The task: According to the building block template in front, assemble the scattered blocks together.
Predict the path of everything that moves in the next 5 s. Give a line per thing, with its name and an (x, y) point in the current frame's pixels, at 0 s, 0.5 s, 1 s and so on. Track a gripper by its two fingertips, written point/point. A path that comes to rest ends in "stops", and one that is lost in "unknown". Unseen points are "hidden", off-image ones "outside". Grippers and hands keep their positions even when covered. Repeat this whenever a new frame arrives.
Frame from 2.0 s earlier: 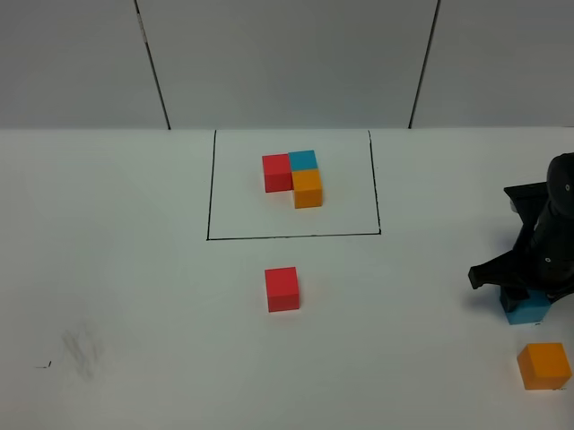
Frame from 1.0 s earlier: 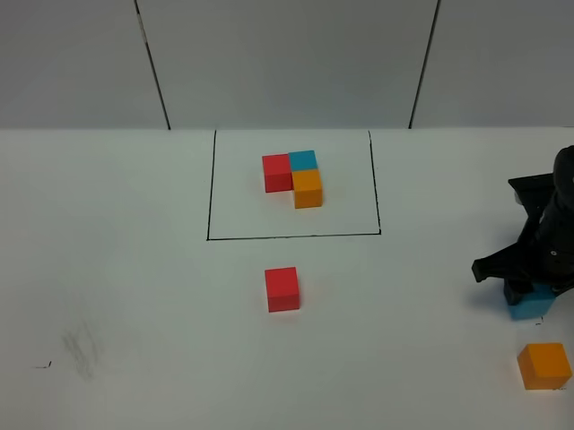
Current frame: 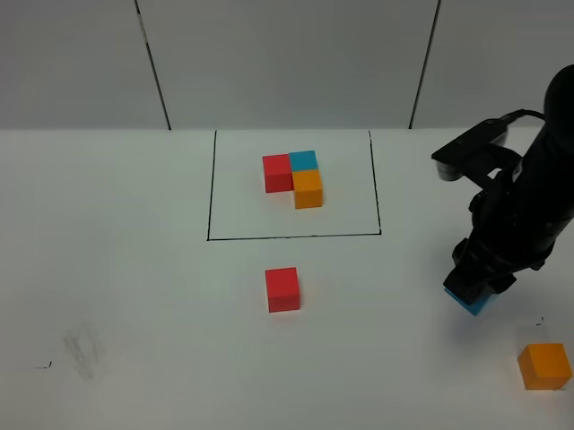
blue cube: (472, 290) (428, 238) (390, 251) (359, 272) (353, 261) (337, 251) (341, 264) (342, 275) (342, 284) (336, 288) (330, 289)
black gripper: (463, 298)/(484, 280) (428, 256)/(436, 225) (395, 269)/(392, 236) (368, 288)/(354, 258) (363, 276)/(347, 249) (339, 266)/(336, 238) (343, 279)/(340, 250) (343, 291)/(341, 262) (342, 299)/(341, 271) (338, 304)/(336, 275) (332, 305)/(329, 276)

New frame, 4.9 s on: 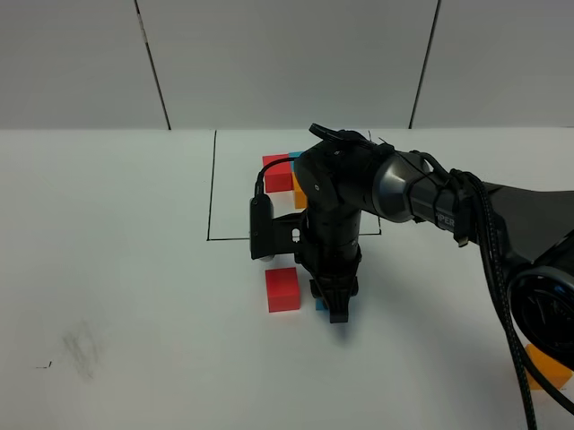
blue cube: (331, 289) (328, 289) (325, 287) (322, 285) stops
black gripper: (333, 305)/(330, 276) (330, 305)/(327, 275) (328, 303)/(325, 274) (326, 302)/(321, 272) (322, 303)/(318, 273) (320, 305)/(316, 275) (322, 306)/(318, 276) (323, 306)/(320, 276) (323, 306)/(320, 276) (323, 307)/(320, 275) (324, 313)/(320, 270)

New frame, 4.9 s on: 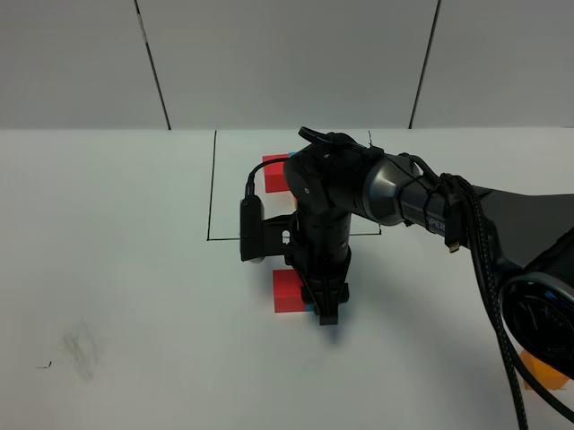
black gripper: (324, 312)/(320, 271) (325, 316)/(321, 264) (331, 294)/(337, 240) (369, 224)/(403, 185) (472, 224)/(511, 195) (551, 267)/(572, 245) (563, 305)/(572, 290) (536, 333)/(572, 322) (532, 345)/(572, 336) (526, 355)/(572, 347) (519, 368)/(572, 360)

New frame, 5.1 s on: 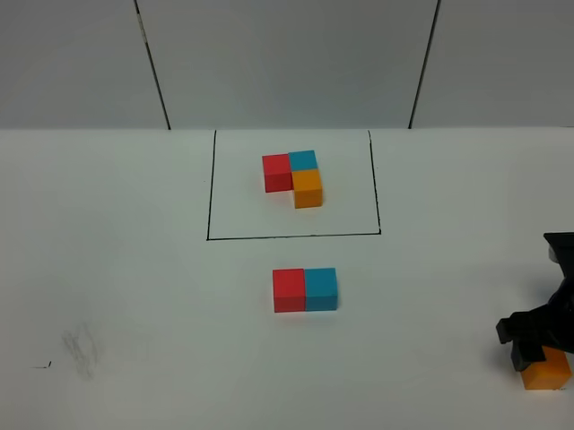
orange cube: (544, 365) (544, 365) (544, 365) (544, 365) (544, 365) (542, 360) (540, 354) (551, 344) (563, 353) (517, 359) (466, 365)
black gripper: (518, 370)/(572, 362) (516, 373)/(572, 366) (513, 371)/(572, 366) (510, 376)/(572, 371) (521, 376)/(567, 370) (522, 371)/(564, 365) (520, 365)/(562, 359) (532, 354)/(572, 350) (544, 361)/(572, 357) (496, 368)/(534, 363) (443, 378)/(489, 371)

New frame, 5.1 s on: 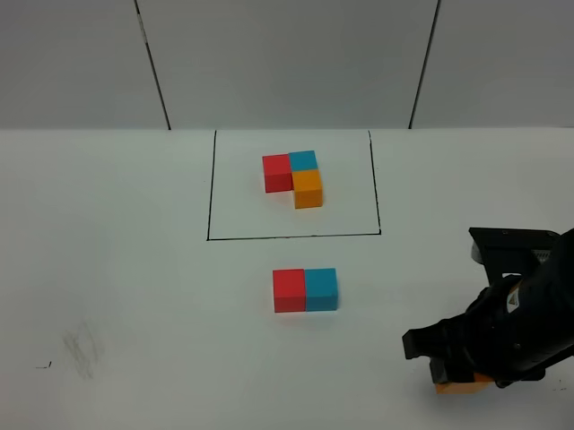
orange cube: (460, 367) (402, 373) (361, 388) (341, 390) (322, 391) (314, 388) (328, 377) (335, 364) (325, 345) (327, 344) (330, 348)
black gripper: (438, 381)/(483, 374) (381, 388)/(425, 379) (342, 406)/(385, 393) (323, 409)/(365, 395) (303, 413)/(345, 397) (295, 410)/(337, 393) (306, 393)/(351, 381) (312, 377)/(359, 367) (302, 357)/(347, 349) (305, 355)/(349, 348) (309, 358)/(352, 353)

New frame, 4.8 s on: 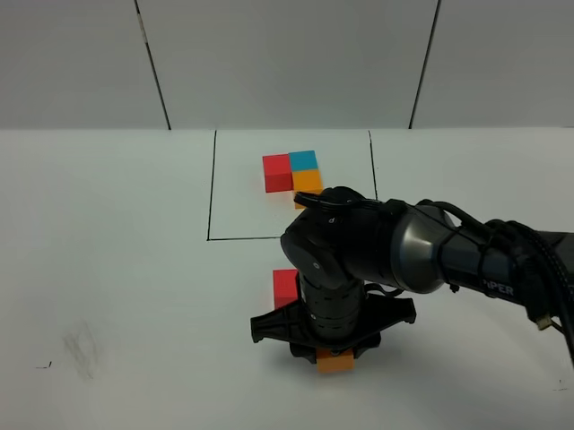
orange cube: (334, 349) (321, 345) (318, 340) (322, 338) (322, 337) (318, 334) (321, 331) (322, 329) (322, 327) stops
black gripper: (313, 359)/(356, 355) (300, 354)/(342, 350) (298, 349)/(340, 346) (302, 349)/(343, 344) (302, 347)/(343, 342) (297, 344)/(339, 341) (301, 341)/(341, 337) (302, 339)/(343, 335) (302, 337)/(343, 333) stops

